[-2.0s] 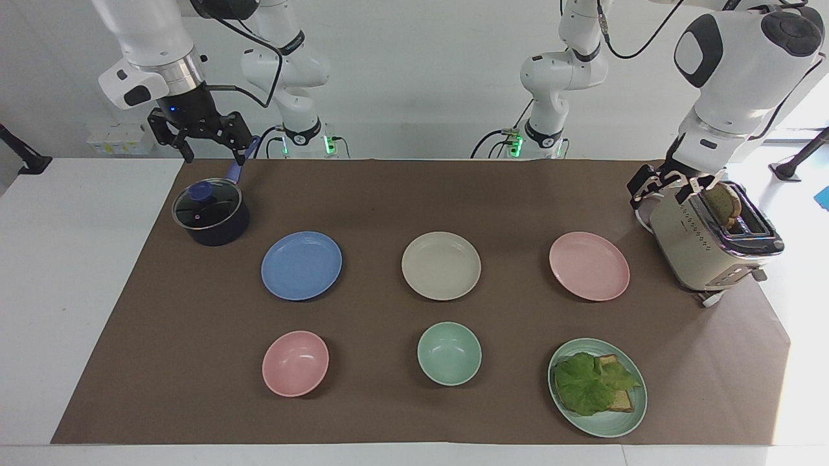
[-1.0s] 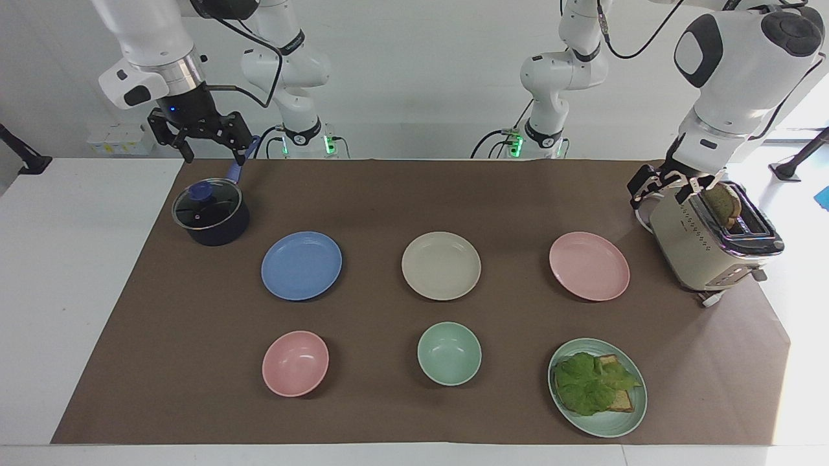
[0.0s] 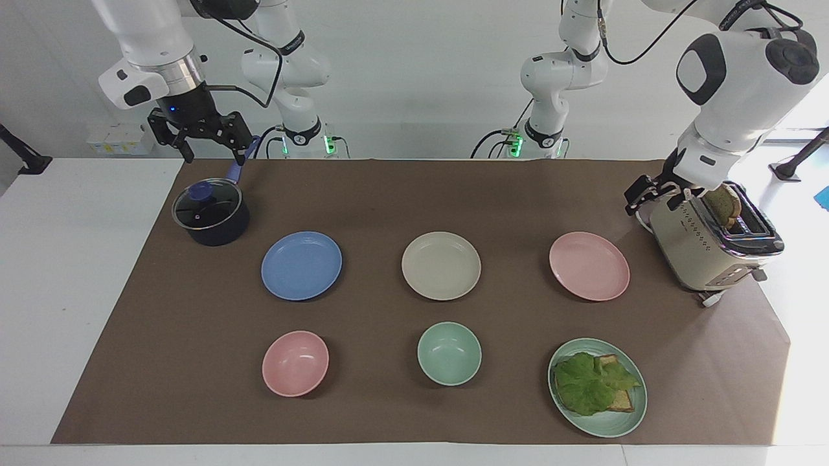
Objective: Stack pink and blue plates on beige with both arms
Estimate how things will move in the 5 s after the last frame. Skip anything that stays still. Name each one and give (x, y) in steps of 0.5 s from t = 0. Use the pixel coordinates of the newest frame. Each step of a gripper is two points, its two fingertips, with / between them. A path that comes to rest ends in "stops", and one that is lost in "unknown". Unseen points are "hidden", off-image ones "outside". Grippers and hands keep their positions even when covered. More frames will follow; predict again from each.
pink plate: (589, 265) (589, 265) (589, 265) (589, 265) (588, 269) (585, 271) (570, 257) (508, 246) (459, 245) (448, 256) (442, 264)
robot's left gripper: (631, 210)/(670, 205) (619, 240)/(653, 236) (613, 257)/(645, 253) (607, 266)/(636, 258) (608, 269)/(625, 263) (620, 264)/(623, 264) (613, 247)/(615, 246) (540, 232)/(541, 231) (491, 233)/(493, 232) (482, 243)/(491, 241) (491, 253)/(521, 245)

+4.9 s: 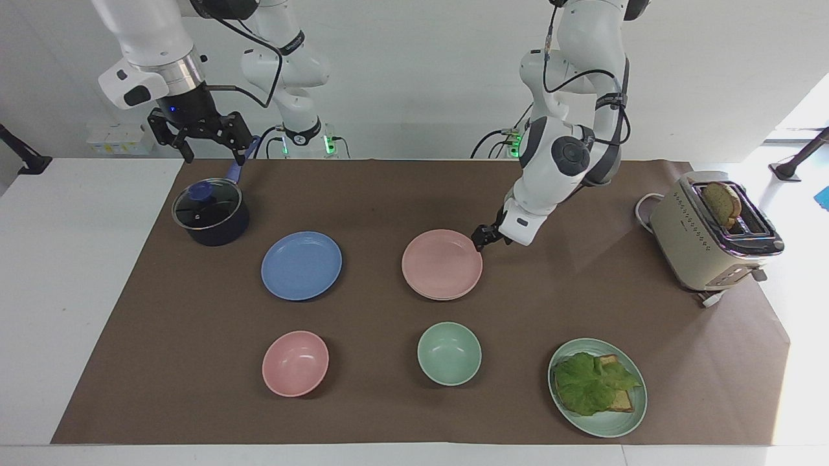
robot's left gripper: (481, 249)/(508, 243) (566, 255)/(602, 251) (614, 217)/(657, 217) (620, 208)/(665, 209) stops
robot's right gripper: (192, 159)/(240, 162) (192, 159)/(240, 162) (192, 159)/(240, 162) (192, 159)/(240, 162) (193, 159)/(240, 162) (192, 178)/(238, 181) (215, 225)/(255, 228) (235, 261)/(271, 263) (247, 268)/(279, 270) (261, 271)/(271, 272) (272, 270)/(273, 270)

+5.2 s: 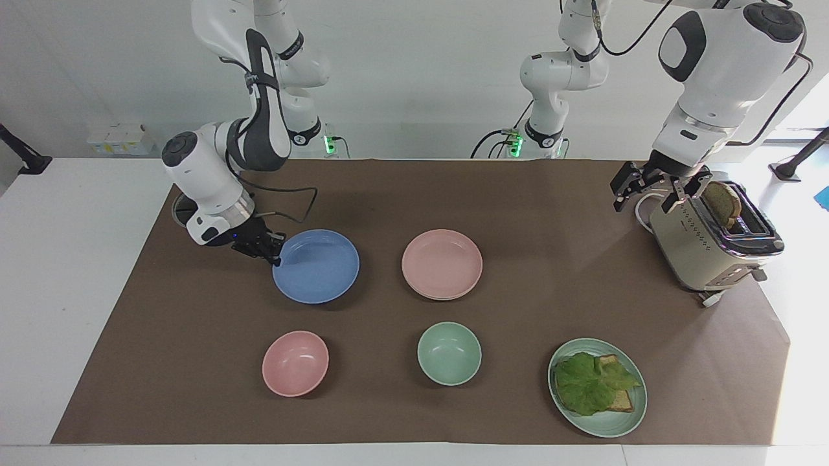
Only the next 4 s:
blue plate: (316, 265) (370, 251) (435, 253) (441, 255) stops
robot's right gripper: (276, 264)/(278, 264) (330, 251)/(332, 251) (398, 252)/(400, 252) (403, 256)/(405, 255) (392, 258)/(413, 255) (320, 264)/(358, 263) (239, 205)/(279, 211) (195, 162)/(239, 169) (191, 164)/(237, 170)

